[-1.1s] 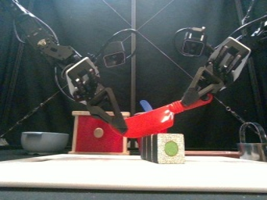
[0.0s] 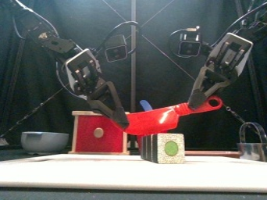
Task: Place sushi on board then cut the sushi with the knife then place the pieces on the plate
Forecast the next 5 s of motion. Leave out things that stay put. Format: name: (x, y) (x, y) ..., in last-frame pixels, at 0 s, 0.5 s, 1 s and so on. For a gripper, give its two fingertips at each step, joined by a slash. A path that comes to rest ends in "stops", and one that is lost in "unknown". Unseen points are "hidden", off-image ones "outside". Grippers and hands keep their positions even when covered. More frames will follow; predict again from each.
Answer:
red plastic knife: (165, 117) (166, 121) (167, 134) (167, 142) (166, 144) (164, 124) (168, 113) (169, 118) (170, 128) (170, 137) (171, 140)
left gripper: (126, 128)/(127, 126) (127, 131)/(128, 129) (126, 142)/(127, 139) (126, 148)/(127, 145) (126, 149)/(128, 146) (127, 130)/(128, 128) (129, 124)/(130, 122) (128, 129)/(129, 127) (127, 139)/(128, 136) (125, 147)/(126, 145) (122, 149)/(124, 147)
right gripper: (192, 109)/(190, 106) (192, 113)/(190, 111) (194, 130)/(192, 127) (194, 139)/(192, 137) (192, 143)/(190, 140) (189, 119)/(188, 117) (197, 104)/(194, 102) (198, 109)/(196, 107) (200, 121)/(197, 118) (201, 131)/(198, 128) (203, 134)/(200, 132)

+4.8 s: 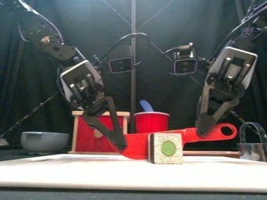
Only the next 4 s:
red plastic knife: (170, 142) (172, 139) (171, 114) (171, 112) (172, 125) (174, 137) (177, 133) (181, 116) (185, 99)
toy sushi piece: (166, 148) (169, 149) (169, 149) (169, 149) (169, 149) (170, 149) (171, 149) (172, 149) (174, 149)
left gripper: (123, 151)/(124, 148) (121, 147)/(123, 145) (124, 126)/(125, 124) (124, 123)/(125, 121) (121, 135)/(123, 132) (119, 146)/(121, 143) (118, 143)/(120, 140) (118, 129)/(121, 126) (118, 116)/(123, 113)
right gripper: (201, 136)/(198, 134) (205, 132)/(202, 130) (204, 106)/(201, 103) (205, 103)/(202, 101) (209, 118)/(206, 115) (213, 132)/(209, 129) (216, 127)/(212, 124) (219, 109)/(215, 106) (222, 90)/(218, 87)

